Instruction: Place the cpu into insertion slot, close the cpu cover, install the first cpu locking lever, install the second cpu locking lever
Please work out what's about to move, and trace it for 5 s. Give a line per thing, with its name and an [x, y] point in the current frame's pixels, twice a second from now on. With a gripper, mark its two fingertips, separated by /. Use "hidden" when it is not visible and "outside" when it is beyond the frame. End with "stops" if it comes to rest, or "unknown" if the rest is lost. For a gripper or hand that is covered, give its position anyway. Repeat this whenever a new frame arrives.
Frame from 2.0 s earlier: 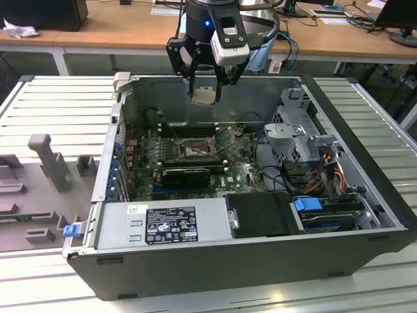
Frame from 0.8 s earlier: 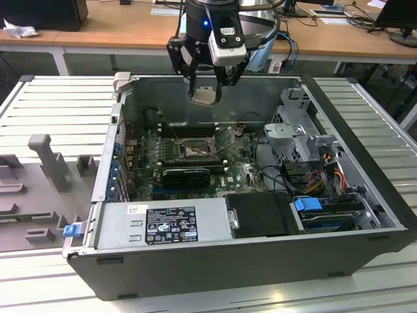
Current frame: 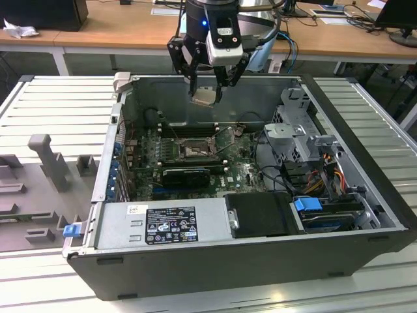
gripper: [216, 101]/[195, 95] [217, 101]/[196, 95] [217, 102]/[196, 95] [217, 103]/[197, 95] [217, 103]/[198, 95] [217, 104]/[199, 95] [217, 104]/[200, 95] [218, 105]/[201, 95] stops

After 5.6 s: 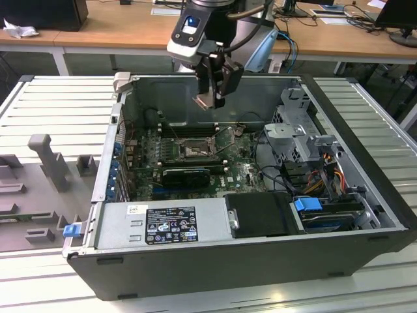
square silver CPU chip: [209, 100] [210, 101] [210, 101] [210, 101] [210, 102] [211, 103] [211, 106] [210, 110] [210, 113] [210, 118] [210, 123]
gripper: [217, 107]/[205, 95] [217, 108]/[206, 95] [217, 108]/[206, 96] [216, 109]/[207, 96] [216, 110]/[208, 96] [215, 110]/[210, 97] [214, 112]/[211, 99] [214, 117]/[210, 103] [213, 121]/[210, 107] [213, 126]/[210, 113] [212, 131]/[209, 117]

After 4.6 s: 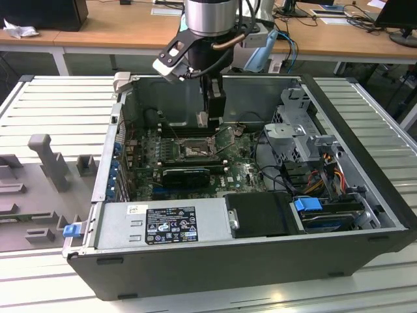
square silver CPU chip: [210, 119] [210, 123] [209, 127] [208, 130] [208, 133] [208, 136] [208, 139] [208, 140] [208, 141] stops
gripper: [213, 127]/[209, 113] [212, 132]/[209, 118] [212, 135]/[209, 121] [211, 139]/[208, 125] [211, 142]/[208, 128] [211, 145]/[208, 131] [210, 147]/[208, 133] [210, 148]/[207, 134] [210, 149]/[207, 135] stops

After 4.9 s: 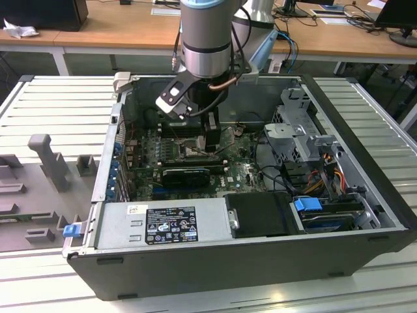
square silver CPU chip: [208, 143] [208, 146] [208, 147] [208, 148] [208, 151] [207, 153] [207, 151] [205, 148] [199, 147] stops
gripper: [210, 151]/[207, 138] [210, 152]/[207, 139] [209, 155]/[207, 141] [209, 156]/[206, 143] [208, 159]/[206, 145] [208, 161]/[205, 147] [208, 157]/[206, 144] [205, 155]/[203, 142] [200, 155]/[198, 141] stops

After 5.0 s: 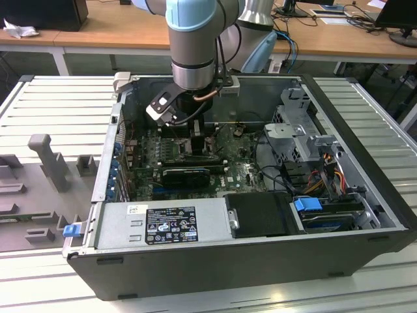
gripper: [197, 155]/[196, 142] [197, 155]/[196, 142] [198, 155]/[196, 143] [198, 156]/[196, 142] [198, 153]/[196, 138] [198, 151]/[197, 141] [197, 147]/[197, 144] [197, 144]/[197, 144] [197, 143]/[197, 143] stops

